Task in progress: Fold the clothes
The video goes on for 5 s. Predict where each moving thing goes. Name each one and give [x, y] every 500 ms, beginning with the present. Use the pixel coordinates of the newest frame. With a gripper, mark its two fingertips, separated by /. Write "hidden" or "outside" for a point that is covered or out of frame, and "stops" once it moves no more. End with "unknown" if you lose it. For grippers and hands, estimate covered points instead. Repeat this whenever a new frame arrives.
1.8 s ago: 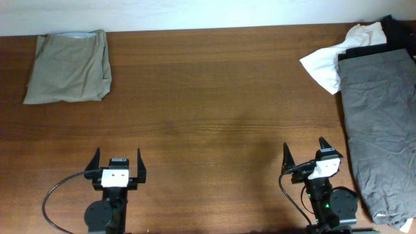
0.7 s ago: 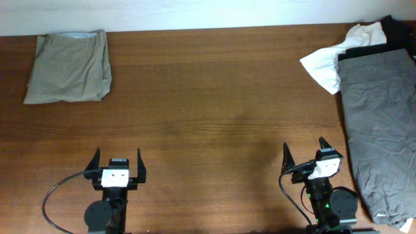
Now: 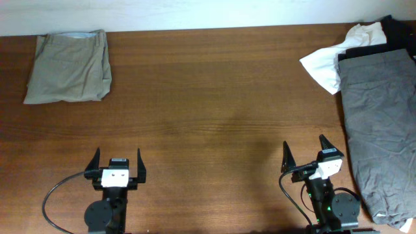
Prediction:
grey shorts: [385, 133] [385, 133] [385, 133] [385, 133] [385, 133] [385, 133] [386, 133] [392, 129] [315, 120] [246, 134] [218, 139]
robot's right gripper: [286, 142]/[320, 136] [283, 148]/[310, 130] [307, 55]/[345, 54] [339, 76]/[370, 76] [335, 76]/[365, 77] [343, 78]/[368, 79] [353, 77]/[355, 77] [372, 63]/[373, 63] [253, 55]/[254, 55] [142, 131]/[157, 125] [279, 89]/[313, 97]

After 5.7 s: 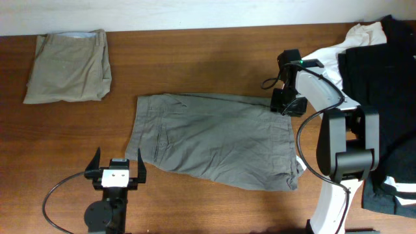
grey shorts: [218, 139] [218, 139] [222, 138] [224, 130] [226, 126] [226, 125] [227, 124] [228, 124] [232, 124] [215, 120] [213, 116]
robot's left gripper: [97, 149]/[135, 149] [97, 149]/[135, 149] [97, 149]/[135, 149] [97, 149]/[135, 149] [97, 149]/[135, 149] [91, 141]/[132, 141] [134, 98]/[162, 103] [133, 129]/[156, 121] [159, 128]/[167, 126] [128, 118]/[128, 118] [184, 85]/[184, 85]
robot's right gripper: [277, 112]/[291, 115] [275, 111]/[289, 113] [286, 108]/[286, 108] [283, 90]/[283, 90] [284, 80]/[311, 90] [303, 87]/[331, 99] [303, 86]/[330, 98] [302, 87]/[330, 99] [302, 88]/[330, 100] [270, 107]/[295, 115] [246, 116]/[270, 121]

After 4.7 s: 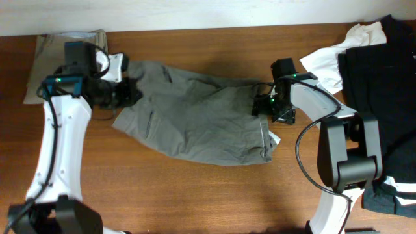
grey shorts: [197, 116] [223, 116] [231, 119] [234, 120] [235, 120] [236, 119] [242, 115] [248, 114] [248, 114] [248, 114] [253, 116]
robot's left gripper: [139, 93]/[139, 93] [213, 85]/[214, 85] [238, 89]/[239, 89] [244, 92]/[248, 92] [226, 106]/[234, 106] [245, 131]/[245, 131] [256, 155]/[256, 155] [258, 130]/[261, 131] [252, 136]/[257, 138] [201, 89]/[224, 93] [226, 99]/[239, 103]
robot's right gripper: [253, 114]/[277, 121] [246, 116]/[270, 121] [244, 117]/[267, 121] [261, 112]/[287, 120] [285, 94]/[298, 101] [255, 85]/[258, 87] [272, 91]/[276, 93] [281, 75]/[286, 78] [271, 78]/[277, 80] [291, 74]/[320, 86] [280, 78]/[310, 87]

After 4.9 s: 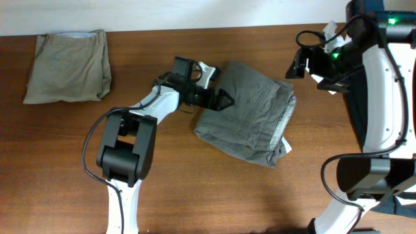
grey shorts: [248, 114] [240, 105] [177, 62] [101, 50] [85, 50] [73, 51] [71, 59] [70, 64] [70, 66] stops
robot's left gripper: [216, 95]/[234, 100] [226, 93]/[226, 93] [153, 47]/[153, 47] [83, 30]/[83, 30] [61, 31]/[61, 31] [31, 20]/[31, 20] [10, 41]/[44, 35] [69, 36]/[71, 36] [103, 83]/[103, 83] [51, 69]/[51, 69] [55, 89]/[59, 86]
robot's right gripper: [287, 76]/[317, 86] [275, 79]/[305, 87] [276, 80]/[306, 87] [276, 80]/[306, 87] [276, 80]/[307, 87] [277, 88]/[308, 95] stops

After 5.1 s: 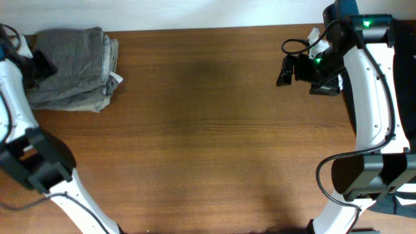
robot's left gripper: [41, 75]/[55, 66] [60, 62]/[99, 58] [90, 111]/[131, 119] [95, 110]/[130, 110] [105, 114]/[135, 112] [109, 119]/[137, 114] [109, 119]/[137, 114] [109, 119]/[137, 114] [109, 119]/[137, 114] [99, 132]/[134, 131] [115, 138]/[151, 143]
robot's right gripper: [278, 84]/[309, 92] [282, 110]/[323, 107] [287, 130]/[324, 129] [285, 123]/[320, 124] [285, 134]/[320, 135] [292, 137]/[321, 138] [293, 139]/[327, 135] [288, 143]/[321, 139] stops

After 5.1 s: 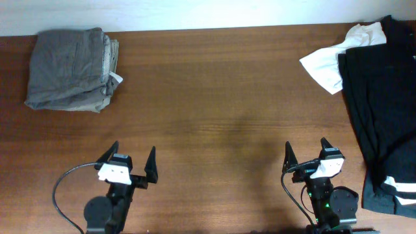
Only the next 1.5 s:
robot's left gripper: [115, 142]/[150, 146] [105, 145]/[142, 146] stops

